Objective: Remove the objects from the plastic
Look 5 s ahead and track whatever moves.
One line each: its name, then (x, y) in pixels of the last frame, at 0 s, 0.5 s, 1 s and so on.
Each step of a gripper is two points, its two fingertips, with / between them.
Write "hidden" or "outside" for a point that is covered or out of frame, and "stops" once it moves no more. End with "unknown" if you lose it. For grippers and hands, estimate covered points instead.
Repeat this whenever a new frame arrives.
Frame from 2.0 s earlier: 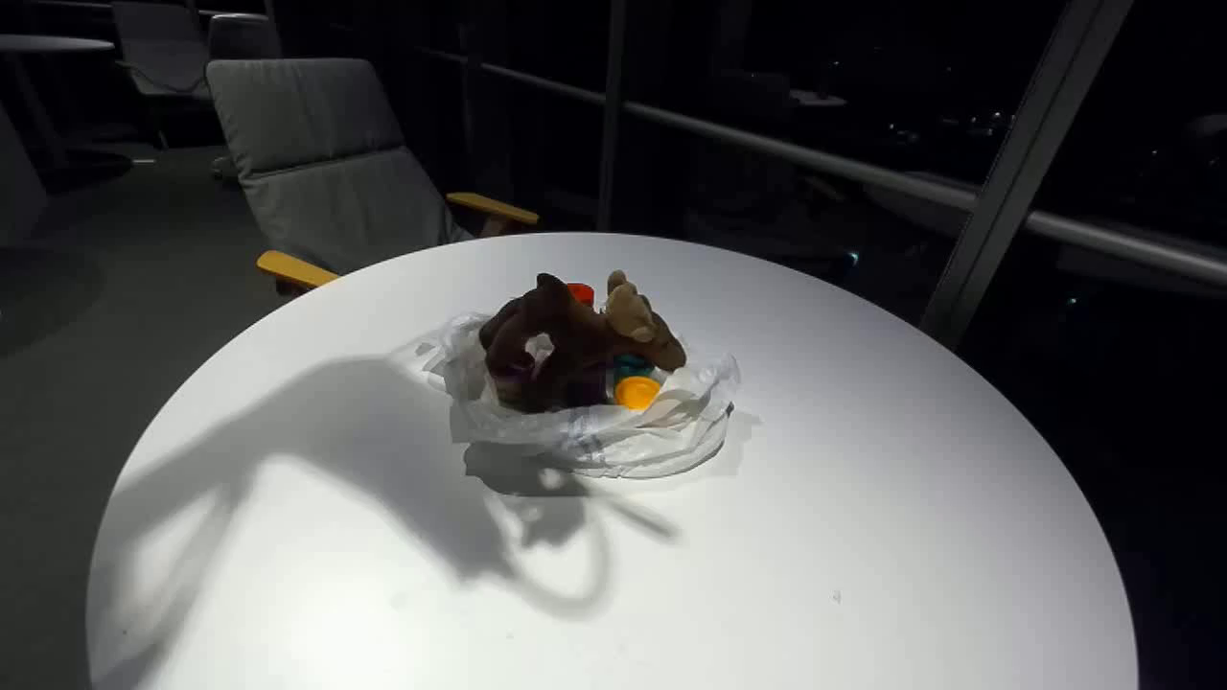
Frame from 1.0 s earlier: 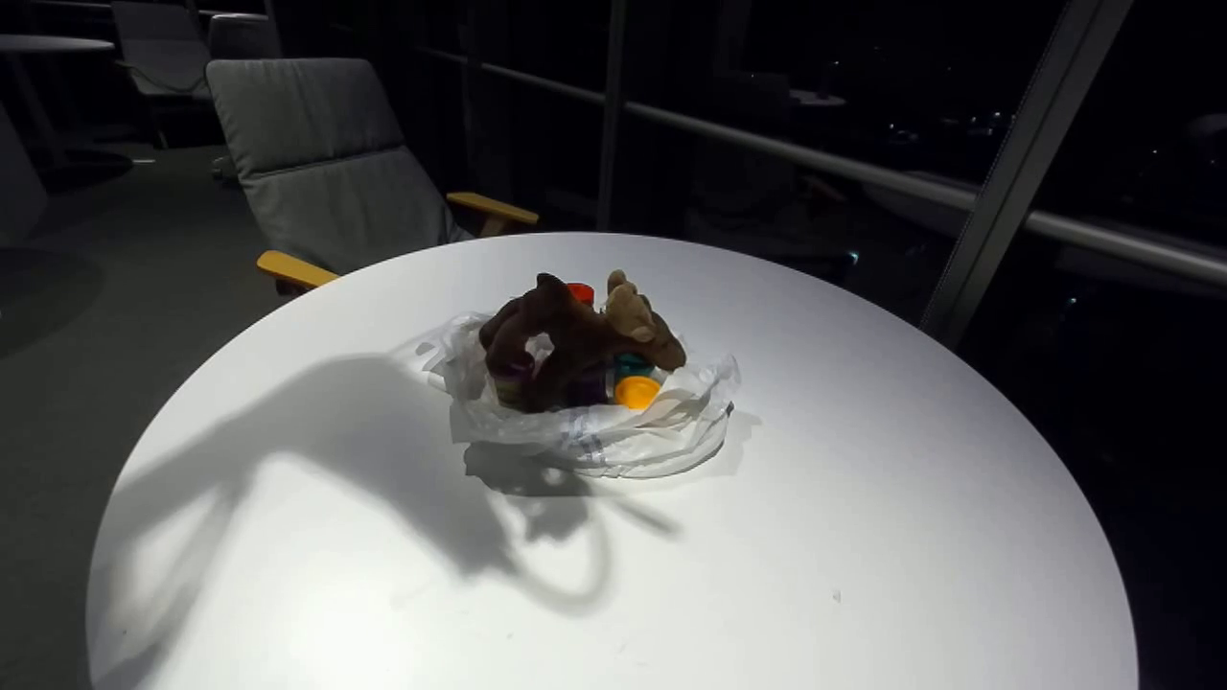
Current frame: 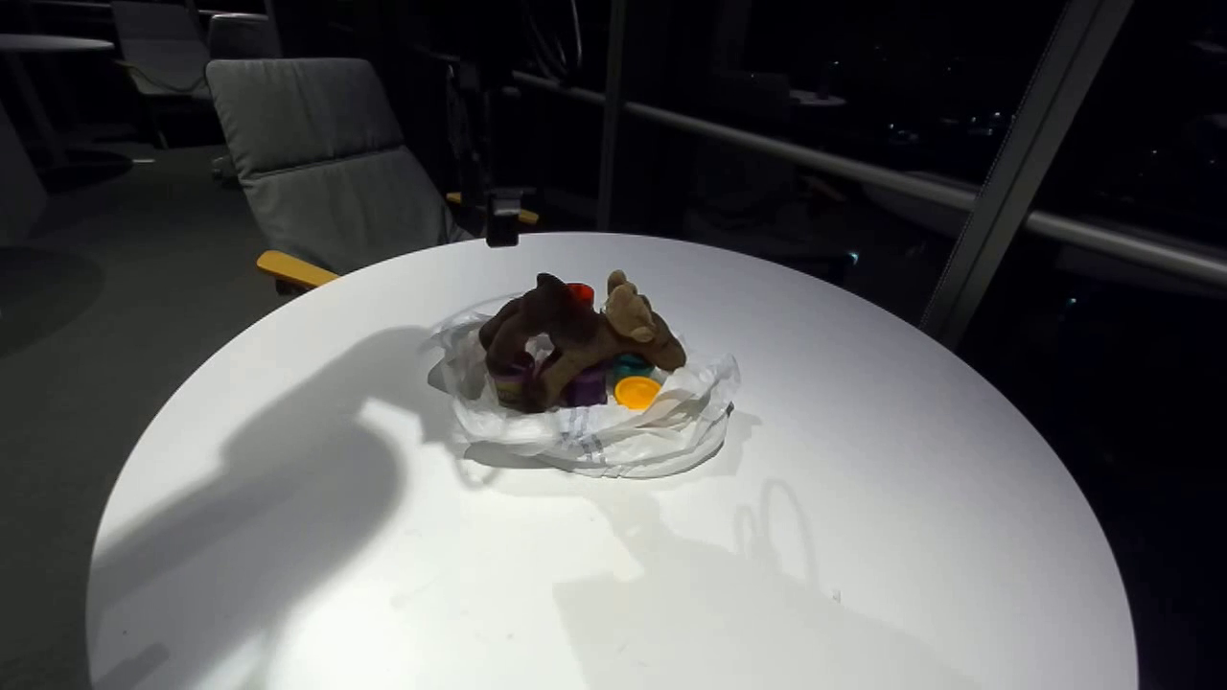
brown plush moose: (579, 341) (579, 341) (579, 343) (583, 345) (613, 318) (662, 419) (686, 534) (690, 569) stops
gripper: (506, 242)/(478, 207) (541, 302)/(525, 264) (573, 337)/(561, 305) (573, 336)/(570, 325) (599, 301)/(596, 296) (661, 396)/(656, 389) (669, 517)/(652, 492) (658, 394)/(613, 359) (594, 360)/(554, 326) (571, 336)/(534, 304) (590, 373)/(564, 335)

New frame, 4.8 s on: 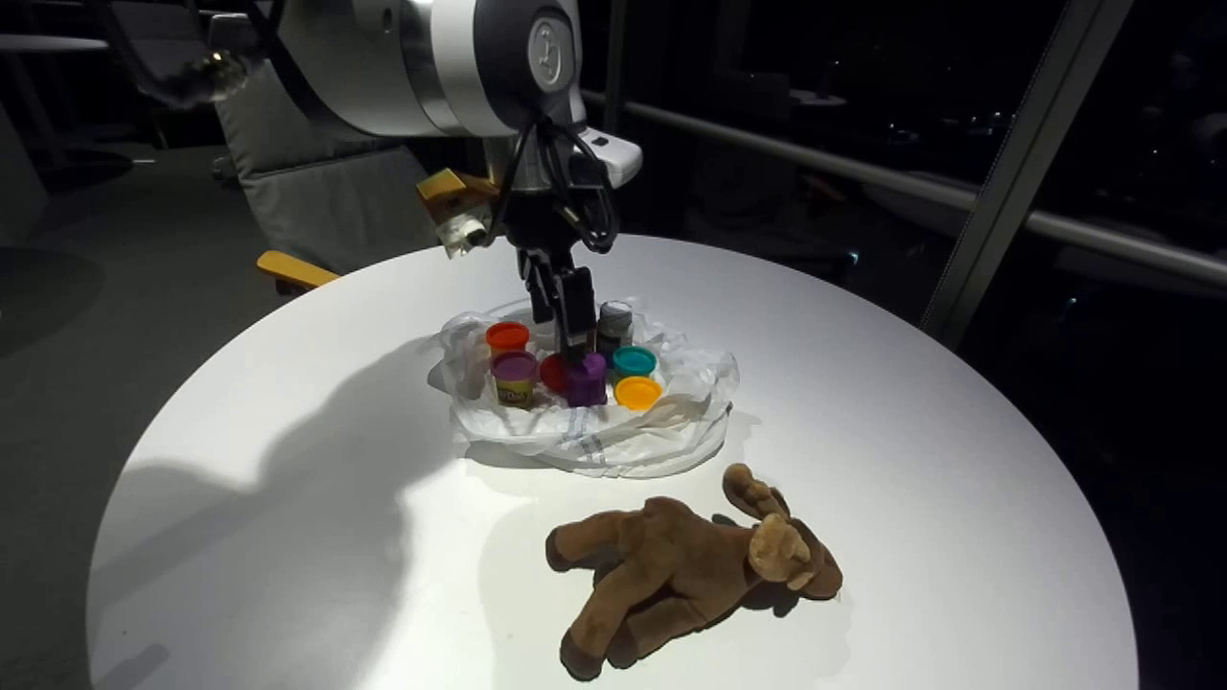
purple plastic container: (587, 381) (585, 383) (585, 384) (586, 385) (588, 374) (558, 345) (481, 464) (460, 500) stops
gripper: (575, 359)/(544, 323) (606, 381)/(583, 341) (603, 372)/(588, 341) (603, 398)/(591, 370) (604, 395)/(595, 372) (582, 358)/(571, 333) (494, 489)/(481, 458) (498, 501)/(477, 455) (531, 362)/(484, 323) (481, 366)/(428, 340) (511, 374)/(459, 355)

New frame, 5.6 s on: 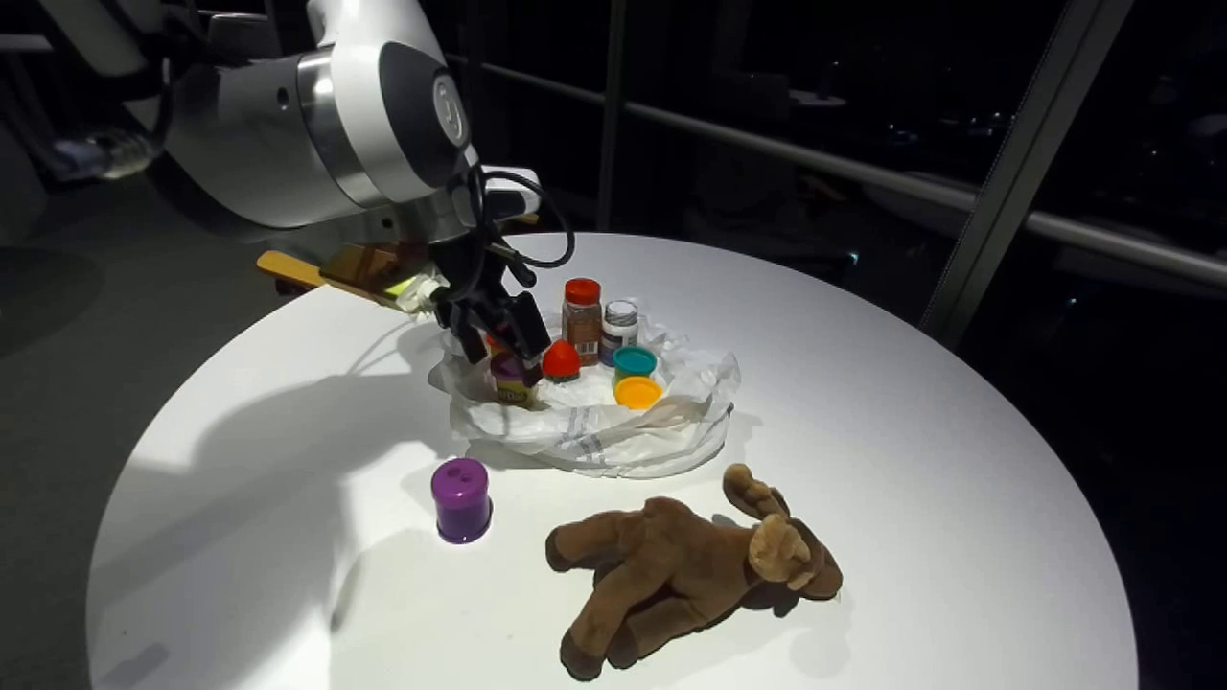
Play-Doh tub with pink lid: (512, 380) (510, 363) (508, 346) (500, 334) (406, 396) (363, 437) (378, 452) stops
gripper: (532, 380)/(480, 360) (533, 382)/(500, 370) (544, 375)/(516, 364) (521, 319)/(490, 314) (394, 402)/(365, 391) (377, 437)/(352, 418) (415, 397)/(370, 368) (446, 318)/(406, 292) (479, 346)/(458, 308) (511, 347)/(493, 308) (524, 359)/(511, 330)

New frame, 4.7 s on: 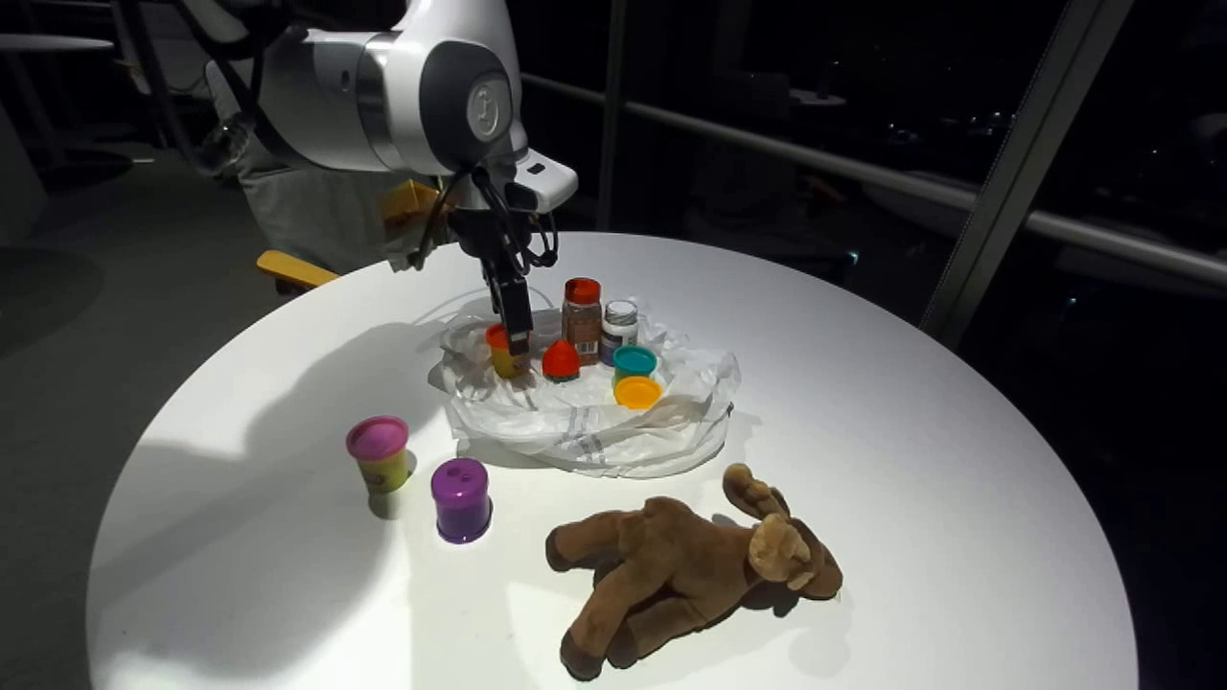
Play-Doh tub with red lid: (508, 349) (509, 349) (452, 357) (365, 370) (302, 386) (306, 411) stops
gripper: (520, 351)/(502, 313) (525, 359)/(515, 338) (515, 332)/(505, 314) (375, 337)/(362, 325) (325, 390)/(308, 377) (351, 371)/(317, 353) (475, 329)/(419, 320) (596, 340)/(533, 329) (632, 361)/(570, 343) (653, 368)/(593, 348) (651, 381)/(611, 367)

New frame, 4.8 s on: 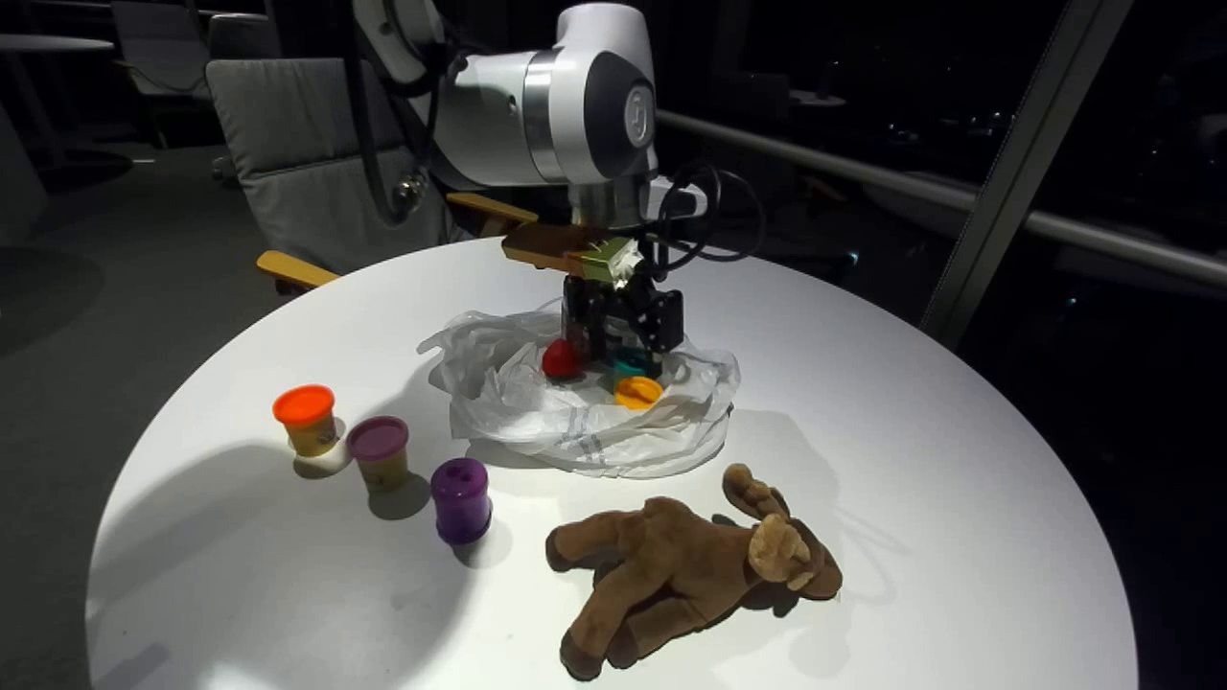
Play-Doh tub with teal lid: (631, 372) (638, 362) (639, 348) (597, 396) (437, 565) (412, 580) (438, 601) stops
gripper: (655, 377)/(601, 359) (654, 376)/(622, 365) (674, 340)/(638, 328) (626, 396)/(587, 379) (464, 577)/(426, 539) (425, 606)/(397, 555) (481, 603)/(424, 524) (541, 379)/(476, 343) (555, 350)/(484, 340) (643, 348)/(567, 354) (696, 364)/(617, 372)

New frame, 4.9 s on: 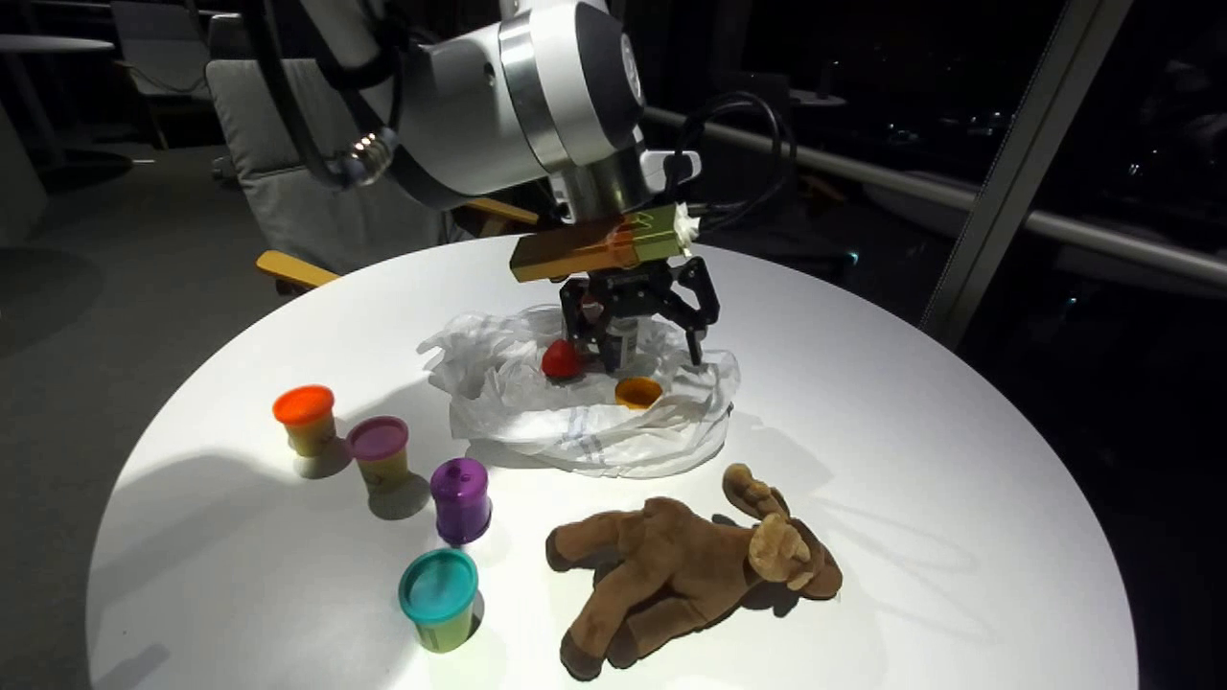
Play-Doh tub with yellow-orange lid: (637, 401) (637, 401) (637, 401) (636, 400) (633, 400) (632, 398) (640, 353) (504, 351) (360, 420) (231, 491) (303, 530)
gripper: (695, 361)/(616, 369) (686, 354)/(608, 362) (651, 362)/(574, 368) (655, 380)/(578, 385) (668, 390)/(590, 395) (660, 400)/(617, 403) (671, 351)/(626, 352) (558, 344)/(509, 341) (305, 461)/(262, 449) (273, 487)/(236, 469) (343, 517)/(306, 497)

